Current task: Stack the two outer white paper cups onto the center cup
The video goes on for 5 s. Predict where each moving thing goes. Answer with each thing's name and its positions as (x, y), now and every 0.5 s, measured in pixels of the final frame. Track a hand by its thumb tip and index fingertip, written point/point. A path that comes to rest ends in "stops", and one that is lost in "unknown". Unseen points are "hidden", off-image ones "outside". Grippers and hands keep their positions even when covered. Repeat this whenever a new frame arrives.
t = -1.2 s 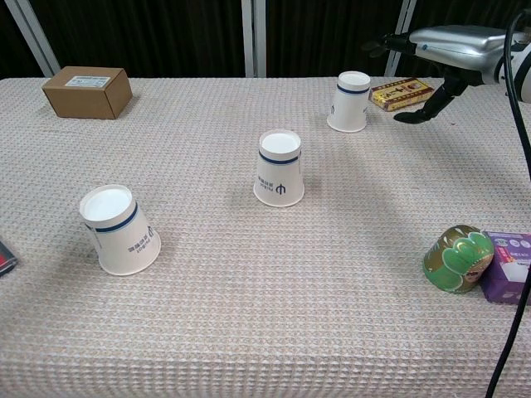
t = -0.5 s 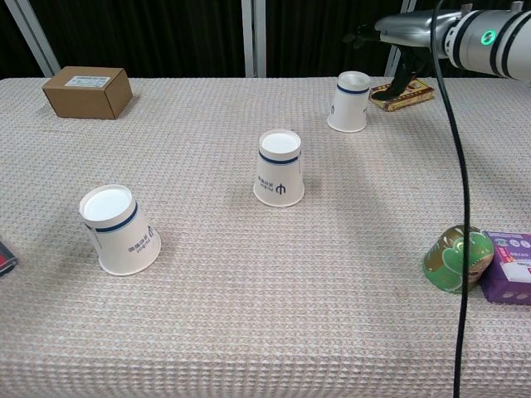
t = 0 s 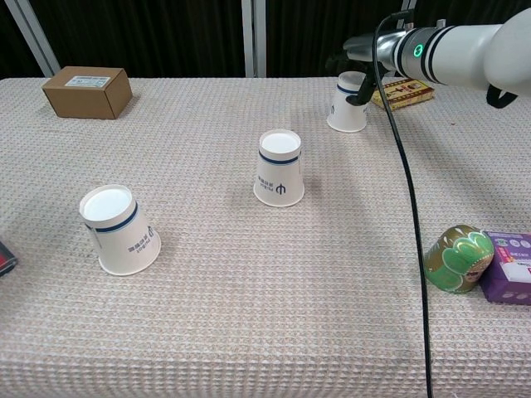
white paper cup: (349, 102) (351, 100) (350, 73) (316, 91) (282, 115) (273, 139) (277, 160) stops
white paper cup: (120, 231) (120, 231) (120, 231) (120, 231) (120, 231) (120, 231) (120, 231) (120, 231) (121, 230) (127, 213) (170, 135)
left robot hand: outside outside outside outside outside outside outside (27, 207)/(63, 134) (78, 242)/(129, 175) (104, 222)/(140, 177) (150, 143)/(179, 91)
right robot hand: (347, 99)/(326, 67) (351, 92)/(339, 80) (360, 63)/(339, 43) (330, 82)/(300, 60) (295, 108)/(261, 87) (297, 131)/(251, 103) (380, 122)/(323, 71) (493, 82)/(446, 15) (529, 88)/(492, 21) (529, 95)/(496, 28) outside

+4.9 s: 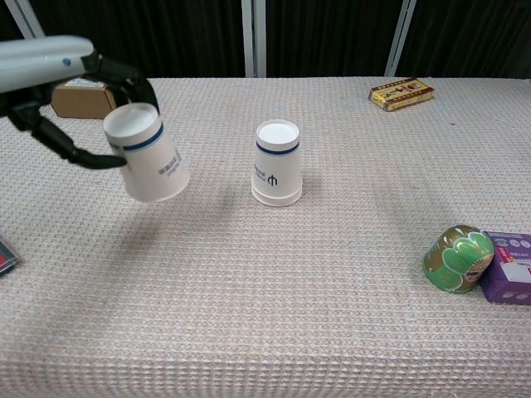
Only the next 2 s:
white paper cup: (277, 160) (277, 160) (277, 160) (274, 163) (270, 169)
white paper cup: (147, 153) (238, 107) (273, 108) (274, 130) (270, 160)
left robot hand: (126, 162)/(157, 114) (221, 111)/(249, 58) (261, 110)/(287, 60) (259, 128)/(288, 75) (246, 151)/(281, 90)

